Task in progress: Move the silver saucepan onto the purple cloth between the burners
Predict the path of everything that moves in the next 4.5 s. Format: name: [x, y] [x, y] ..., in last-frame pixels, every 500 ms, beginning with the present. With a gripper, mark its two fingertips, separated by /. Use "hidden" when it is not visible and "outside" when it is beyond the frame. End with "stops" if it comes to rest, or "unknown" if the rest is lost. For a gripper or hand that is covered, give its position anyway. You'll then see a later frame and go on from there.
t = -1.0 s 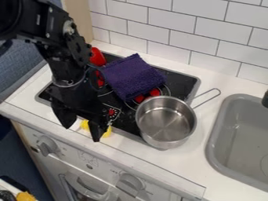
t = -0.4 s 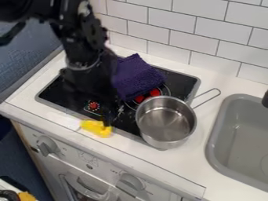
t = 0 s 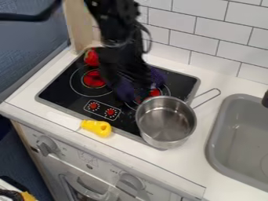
silver saucepan: [167, 121] [167, 121] [166, 122] [169, 124] [159, 100] [144, 74] [130, 68] [125, 70] [123, 69] [123, 69]
black robot gripper: [113, 91]/[141, 101] [122, 108]/[151, 121] [128, 116]/[147, 125] [137, 121]/[145, 126] [128, 100]/[134, 103] [114, 77]/[120, 78] [102, 73]/[108, 73] [97, 73]/[105, 72] [92, 61]/[107, 61] [87, 49]/[117, 50]

